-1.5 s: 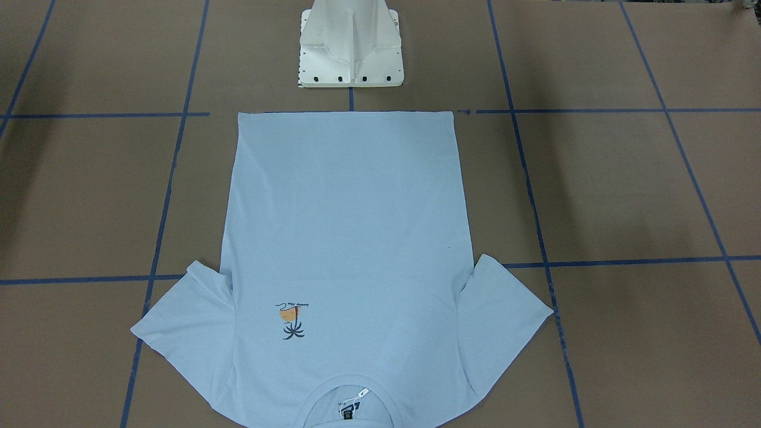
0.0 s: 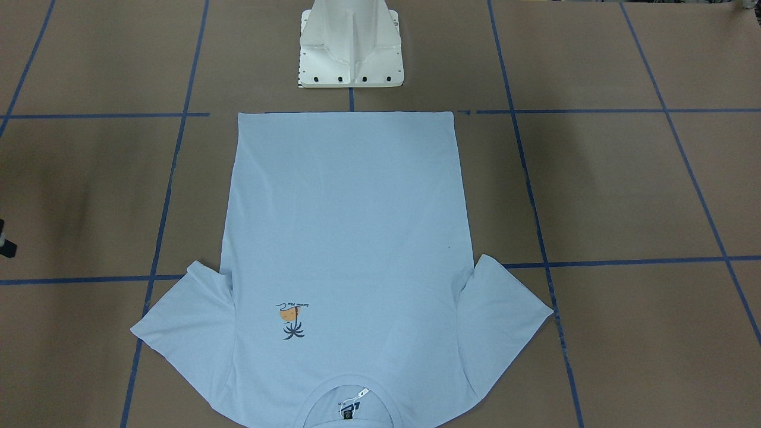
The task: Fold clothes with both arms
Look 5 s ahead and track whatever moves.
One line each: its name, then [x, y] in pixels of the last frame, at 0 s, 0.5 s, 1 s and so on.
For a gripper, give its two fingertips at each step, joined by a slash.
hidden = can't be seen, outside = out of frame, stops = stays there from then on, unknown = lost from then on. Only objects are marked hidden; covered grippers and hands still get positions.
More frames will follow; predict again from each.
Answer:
robot's right gripper: [12, 251]/outside [114, 313]/[65, 334] [171, 314]/[124, 330] [160, 319]/[113, 332] [154, 323]/[116, 333] [149, 326]/[130, 331] [153, 324]/[153, 324] [208, 312]/[207, 312] [297, 323]/[297, 324] [314, 341]/[298, 345] [314, 335]/[266, 346]

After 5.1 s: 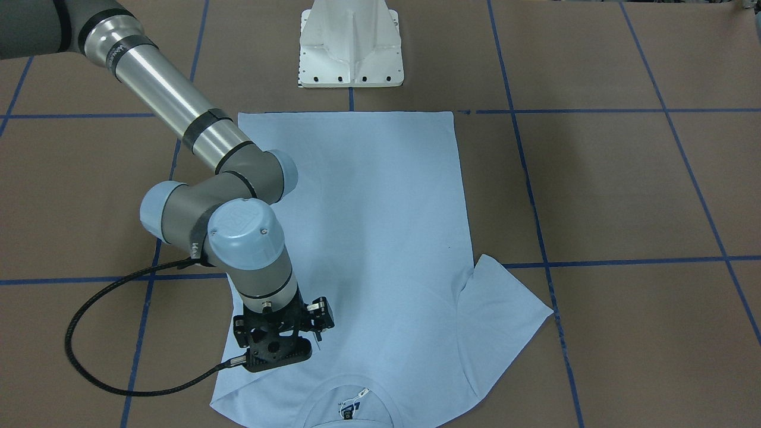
robot's left gripper: outside/[745, 195] [706, 225]/[659, 226] [619, 278]/[576, 284] [591, 312]/[550, 318] [560, 302]/[523, 306] [564, 306]/[530, 310] [562, 309]/[531, 313] [555, 313]/[536, 315] [541, 316]/[541, 316] [506, 322]/[505, 323] [433, 321]/[432, 322]
robot's right gripper: [310, 332]/[258, 342] [242, 320]/[187, 331] [148, 272]/[89, 285] [140, 256]/[81, 270] [144, 255]/[86, 269] stops

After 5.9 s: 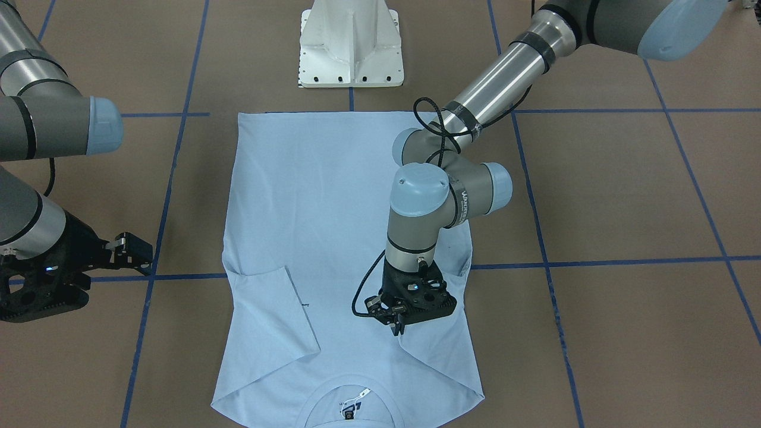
robot's left gripper: [399, 332]/[397, 332] [417, 326]/[384, 332] [457, 269]/[413, 274] [482, 190]/[434, 186] [536, 211]/[481, 198] [548, 217]/[493, 201] [579, 191]/[531, 181] [591, 168]/[544, 158] [588, 172]/[540, 162] [579, 171]/[532, 159] [575, 171]/[527, 159]
robot's right gripper: [148, 270]/[93, 283] [159, 268]/[104, 281] [181, 234]/[130, 244] [171, 169]/[123, 175] [147, 168]/[100, 168] [150, 168]/[105, 164] [254, 162]/[213, 164] [259, 142]/[220, 144] [266, 127]/[229, 127] [266, 122]/[230, 121] [259, 123]/[224, 121]

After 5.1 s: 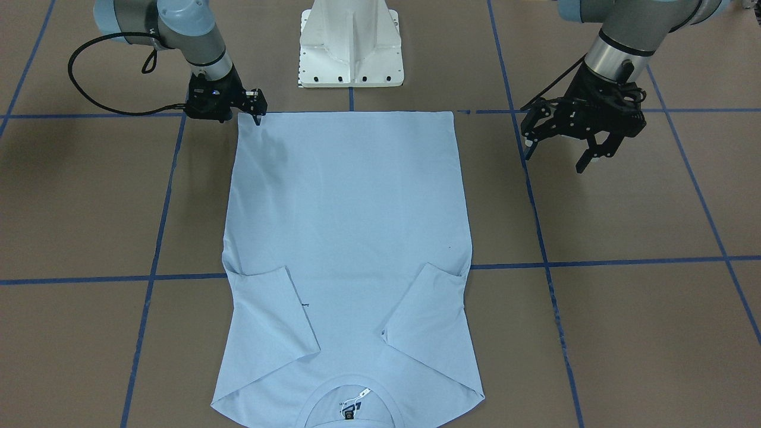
robot's left gripper: [575, 171]/[527, 159] [573, 171]/[525, 159] [572, 172]/[524, 159] [571, 172]/[523, 160] [559, 171]/[513, 161] [495, 141]/[457, 141] [463, 119]/[429, 123] [461, 117]/[429, 122] [464, 120]/[433, 125] stops
robot's right gripper: [258, 123]/[224, 121] [257, 122]/[226, 120] [256, 121]/[231, 120] [246, 120]/[245, 120] [254, 112]/[253, 112] [256, 105]/[255, 105] stops

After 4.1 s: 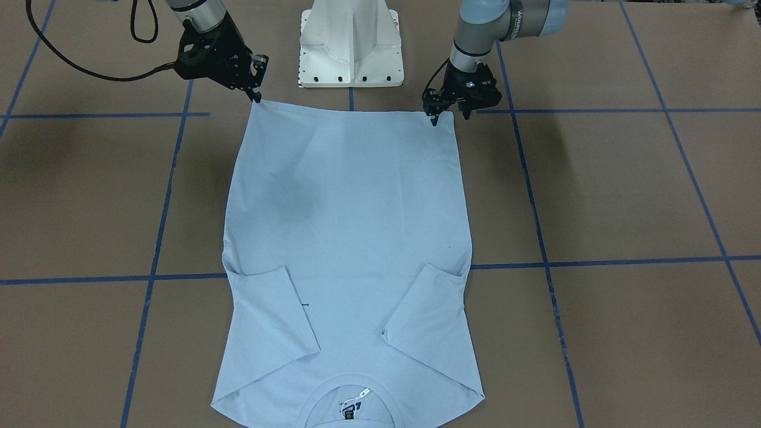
light blue t-shirt: [348, 276] [348, 276] [348, 276] [348, 275] [348, 275] [348, 260] [346, 235] [345, 219] [343, 208] [343, 223] [344, 245]
robot's left gripper: [463, 120]/[434, 126] [462, 120]/[437, 124] [458, 119]/[439, 123] [453, 119]/[441, 121] [443, 115]/[443, 115] [448, 97]/[448, 97] [442, 71]/[441, 71] [432, 33]/[431, 33] [433, 46]/[432, 46] [439, 85]/[439, 85] [450, 135]/[450, 135]
robot's right gripper: [259, 101]/[258, 101] [258, 101]/[257, 101] [258, 102]/[257, 102] [257, 102]/[256, 102] [256, 102]/[255, 102] [255, 92]/[254, 92] [244, 54]/[244, 54] [238, 35]/[238, 36] [236, 70]/[235, 70] [222, 122]/[221, 123] [220, 168]/[219, 168]

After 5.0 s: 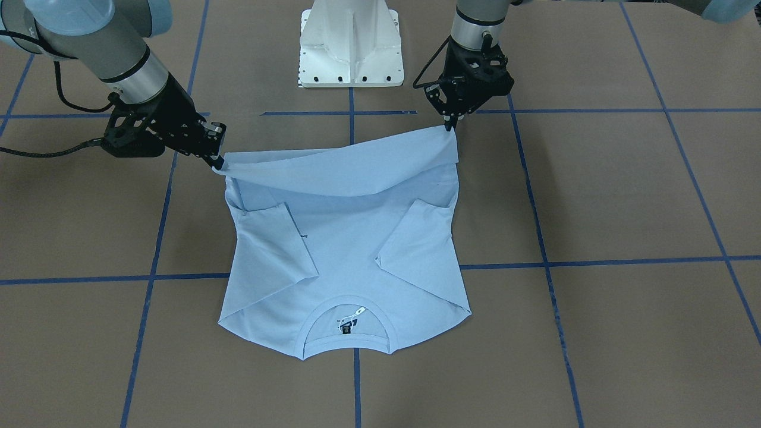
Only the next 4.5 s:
light blue t-shirt: [344, 245] [344, 250] [344, 255] [343, 258] stops
robot's left gripper: [449, 130]/[449, 130] [466, 184]/[466, 184] [474, 228]/[474, 228] [484, 263]/[483, 263] [484, 273]/[483, 273] [479, 284]/[478, 284] [476, 288]/[474, 289] [493, 281]/[453, 287] [489, 262]/[446, 266] [487, 242]/[444, 244]
robot's right gripper: [221, 165]/[220, 165] [212, 199]/[211, 199] [212, 243]/[210, 243] [202, 274]/[201, 274] [207, 290]/[206, 290] [213, 305]/[212, 304] [214, 309]/[212, 308] [229, 305]/[198, 300] [226, 272]/[185, 267] [210, 232]/[170, 228]

